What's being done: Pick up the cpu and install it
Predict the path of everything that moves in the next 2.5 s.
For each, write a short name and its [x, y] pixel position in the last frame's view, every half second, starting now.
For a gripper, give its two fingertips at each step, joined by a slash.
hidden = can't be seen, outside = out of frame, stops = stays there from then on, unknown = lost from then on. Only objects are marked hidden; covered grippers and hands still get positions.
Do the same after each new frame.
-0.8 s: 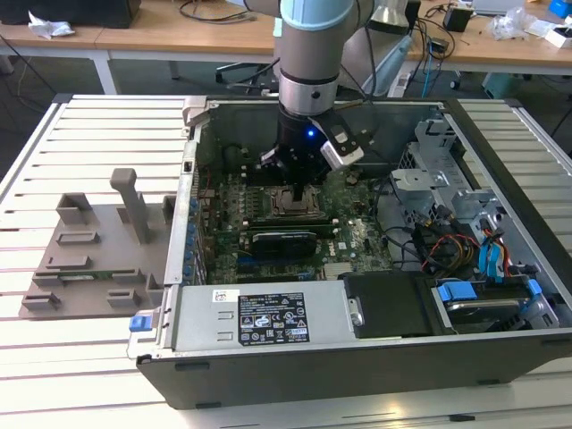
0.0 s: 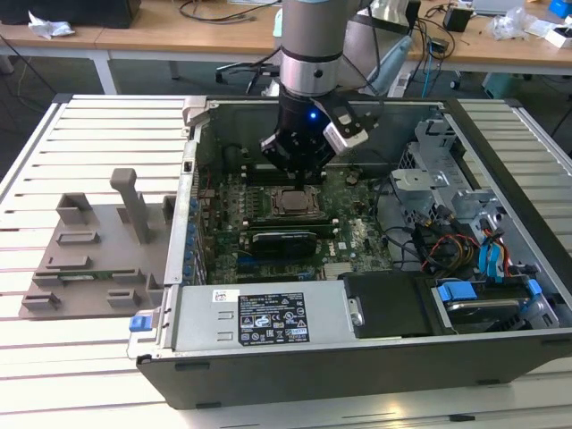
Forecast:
gripper: [297, 191]/[297, 192] [298, 183]/[298, 183] [299, 173]/[299, 173] [300, 163]/[300, 163] [302, 152]/[301, 152] [303, 140]/[303, 140]

